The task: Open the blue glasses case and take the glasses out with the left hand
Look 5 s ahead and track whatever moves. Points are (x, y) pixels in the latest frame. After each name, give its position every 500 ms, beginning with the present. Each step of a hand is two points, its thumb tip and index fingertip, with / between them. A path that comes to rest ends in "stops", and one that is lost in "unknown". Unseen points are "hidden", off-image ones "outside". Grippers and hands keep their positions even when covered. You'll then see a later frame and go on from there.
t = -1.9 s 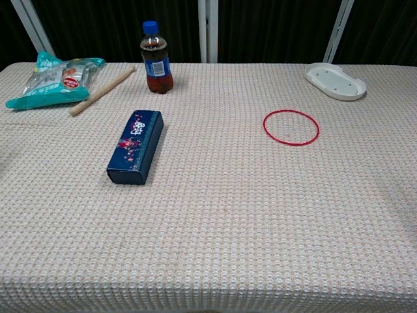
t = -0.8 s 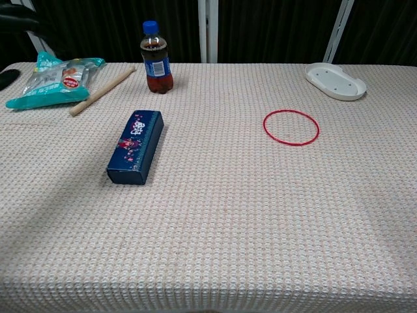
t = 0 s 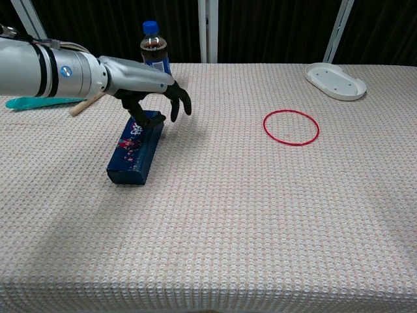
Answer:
blue glasses case: (136, 147) (121, 150) (112, 151) (109, 152) (109, 152) (110, 150) (110, 145) (114, 144) (118, 140) (121, 139) (122, 142)
left robot hand: (165, 117)/(173, 121) (117, 117)/(119, 123) (95, 127)/(104, 119) (97, 146)/(116, 121) (104, 155)/(121, 130) (105, 152)/(115, 134) (106, 147)/(114, 131) (108, 140)/(115, 129) (102, 114)/(113, 114) (109, 101)/(122, 111) (134, 118)/(144, 133)

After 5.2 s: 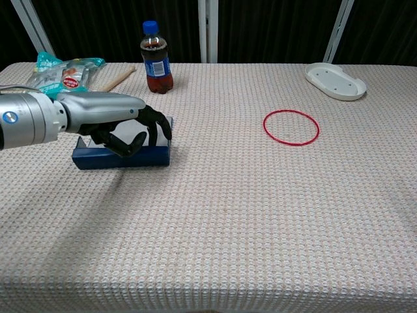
blue glasses case: (124, 144) (135, 162) (134, 165) (143, 167) (165, 175) (188, 185) (188, 185) (169, 181) (132, 168) stops
round wire-frame glasses: hidden (121, 169) (115, 171) (123, 170) (145, 169) (169, 168) (169, 168) (159, 162) (140, 148) stops
left robot hand: (144, 133)/(152, 147) (120, 153)/(126, 174) (74, 129)/(83, 153) (76, 125)/(85, 148) (122, 135)/(132, 145) (148, 153)/(166, 136) (146, 173)/(170, 139) (130, 163)/(150, 128) (118, 135)/(137, 107) (134, 142)/(153, 127) (136, 141)/(149, 131)

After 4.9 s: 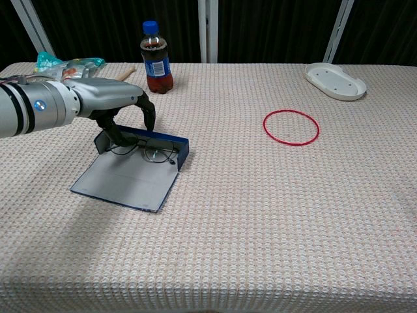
blue glasses case: (133, 168) (131, 169) (140, 153) (159, 137) (162, 136) (163, 138) (164, 139) (164, 139) (164, 139) (160, 141) (158, 143)
round wire-frame glasses: (141, 148) (140, 148) (149, 132) (161, 120) (143, 159) (139, 166) (139, 166) (139, 166) (138, 166) (124, 163) (103, 173)
left robot hand: (136, 142)/(150, 131) (136, 140)/(146, 132) (149, 121)/(150, 116) (156, 110)/(160, 102) (162, 108)/(165, 103) (160, 110)/(168, 90) (143, 136)/(155, 117) (135, 161)/(146, 149) (136, 167)/(142, 160) (118, 162)/(122, 158) (93, 172)/(106, 158)

